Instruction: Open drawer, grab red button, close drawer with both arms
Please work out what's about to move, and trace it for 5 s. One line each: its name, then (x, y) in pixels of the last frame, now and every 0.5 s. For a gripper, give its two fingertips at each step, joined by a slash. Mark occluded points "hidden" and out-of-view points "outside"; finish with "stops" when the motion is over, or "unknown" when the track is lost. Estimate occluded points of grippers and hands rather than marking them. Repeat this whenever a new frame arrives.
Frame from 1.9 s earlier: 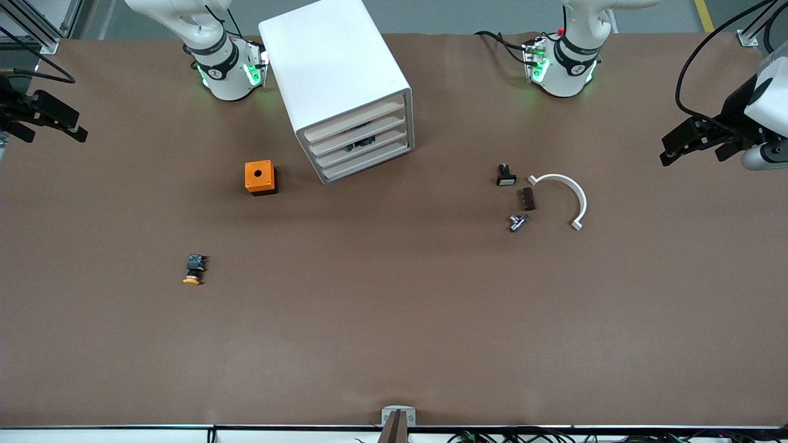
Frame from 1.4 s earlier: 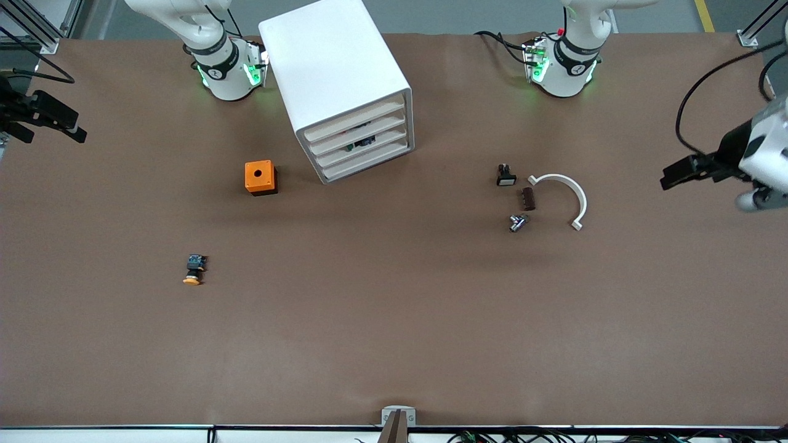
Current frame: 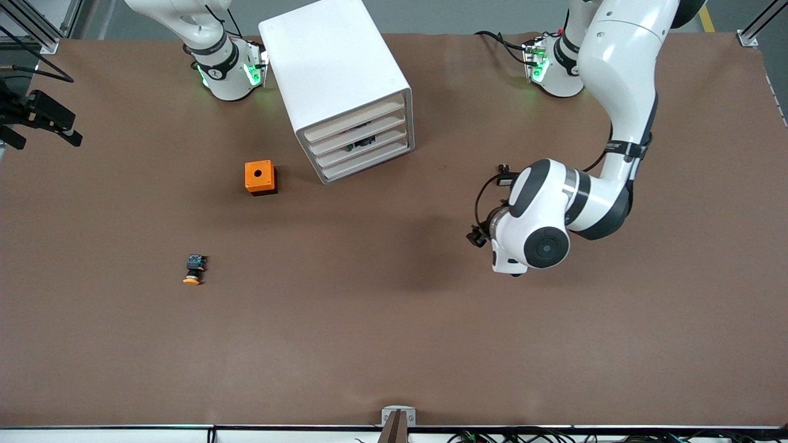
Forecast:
white drawer: (342, 94) (342, 94) (342, 94) (342, 94) (342, 94) (342, 94) (342, 94) (351, 114) (357, 129) (362, 141) (367, 153)
red push button: hidden hidden hidden hidden hidden hidden hidden (367, 140) (370, 150) (375, 162) (379, 174)
robot's left gripper: (475, 227)/(501, 204) (432, 209)/(445, 176) (405, 179)/(408, 150) (393, 162)/(392, 147) (385, 150)/(384, 137) (382, 127)/(381, 117) (381, 120)/(381, 117) (390, 133)/(390, 131) (404, 159)/(404, 157) (413, 175)/(413, 166) (419, 212)/(430, 183)
robot's right gripper: (26, 146)/(79, 143) (29, 142)/(81, 141) (30, 141)/(81, 141) (35, 141)/(85, 140) (35, 139)/(85, 139) (58, 165)/(104, 165) (61, 179)/(105, 181) (65, 178)/(109, 181) (108, 171)/(147, 184) (162, 159)/(200, 179) (207, 147)/(242, 171)

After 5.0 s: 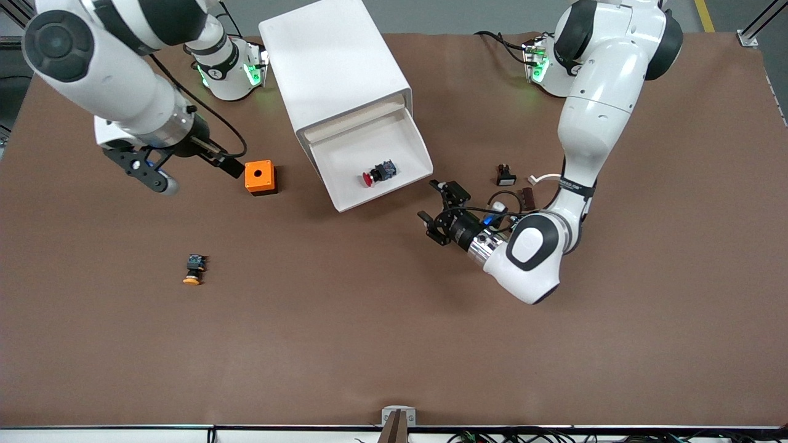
robot's left gripper: (419, 211)/(430, 182) (426, 247)/(444, 216) (443, 270)/(469, 246) (463, 282)/(495, 262) (466, 283)/(498, 263) (473, 286)/(505, 265) stops
robot's right gripper: (206, 147)/(241, 171) (244, 143)/(275, 169) (271, 141)/(299, 169) (297, 144)/(322, 173) (319, 145)/(341, 175) (343, 150)/(361, 180) (361, 152)/(379, 181) (373, 154)/(392, 182) (376, 156)/(393, 181) (378, 158)/(393, 180) (381, 165)/(389, 176)

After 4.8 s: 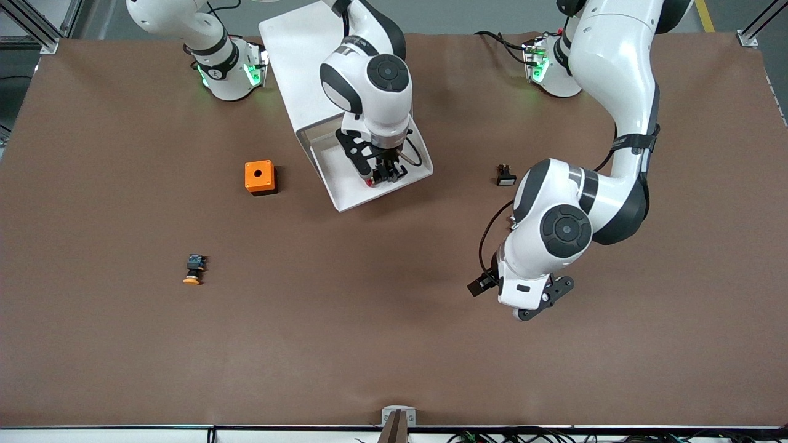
white drawer: (367, 153) (367, 153) (367, 153) (367, 153) (367, 153) (366, 150) (360, 138) (355, 125) (350, 113) (343, 96) (342, 94)
red push button: (379, 174) (375, 171) (350, 175) (310, 191) (281, 207) (248, 229) (235, 252) (235, 262) (229, 268) stops
robot's left gripper: (477, 287)/(507, 266) (466, 281)/(498, 261) (432, 260)/(466, 244) (405, 238)/(438, 226) (386, 220)/(420, 211) (373, 202)/(406, 196) (366, 190)/(399, 185) (355, 177)/(388, 172) (344, 163)/(377, 157) (339, 153)/(370, 147) (338, 152)/(370, 146)
robot's right gripper: (380, 162)/(391, 178) (378, 163)/(386, 175) (351, 168)/(362, 180) (309, 178)/(323, 188) (278, 193)/(294, 201) (245, 215)/(262, 220) (230, 240)/(246, 244) (230, 252)/(246, 254) (219, 260)/(234, 263) stops

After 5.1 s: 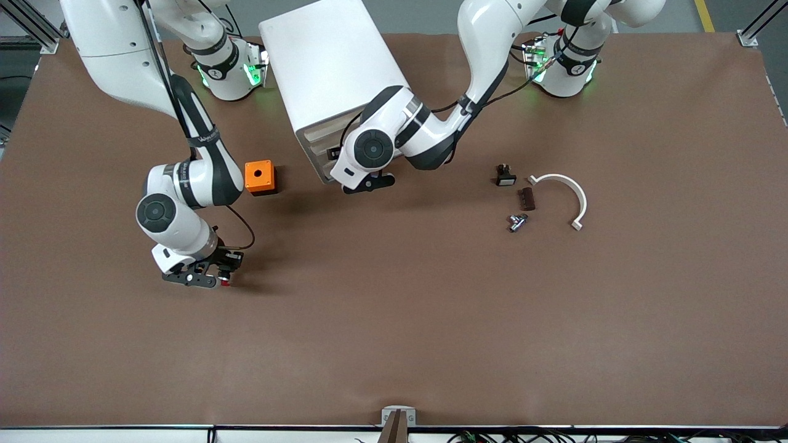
robot's left gripper: (338, 152)/(370, 146) (347, 172)/(380, 163) (387, 214)/(420, 201) (417, 230)/(450, 216) (507, 221)/(545, 212) (590, 207)/(632, 202) (615, 203)/(657, 197) (624, 190)/(666, 185) (656, 183)/(700, 178) (657, 206)/(702, 202) (657, 208)/(703, 204)
robot's right gripper: (220, 264)/(234, 266) (218, 264)/(231, 266) (219, 263)/(233, 266) (210, 261)/(241, 265) (207, 258)/(239, 263) (189, 248)/(225, 252) (152, 240)/(192, 242) (102, 223)/(144, 224) (58, 200)/(104, 200) (41, 190)/(88, 190) (40, 190)/(87, 190)

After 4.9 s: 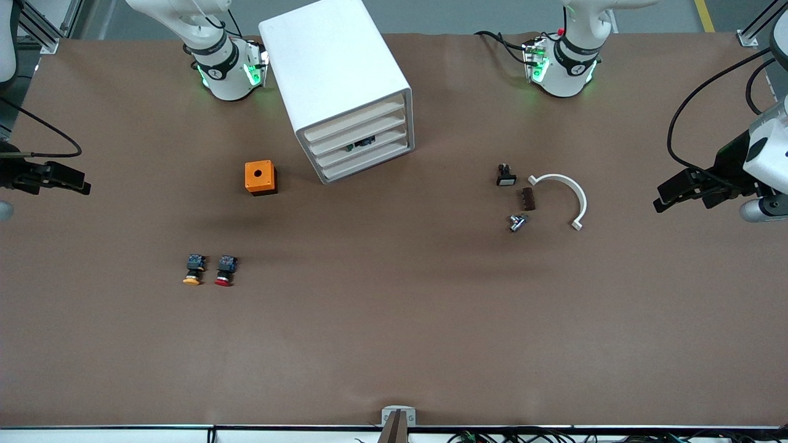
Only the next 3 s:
robot's left gripper: (657, 209)/(703, 205) (648, 195)/(695, 192) (650, 189)/(698, 186) (662, 188)/(710, 184) stops
robot's right gripper: (40, 190)/(87, 190) (39, 190)/(86, 190) (20, 189)/(70, 189) (15, 176)/(66, 176) (14, 161)/(65, 161) (19, 149)/(70, 148) (23, 147)/(73, 146)

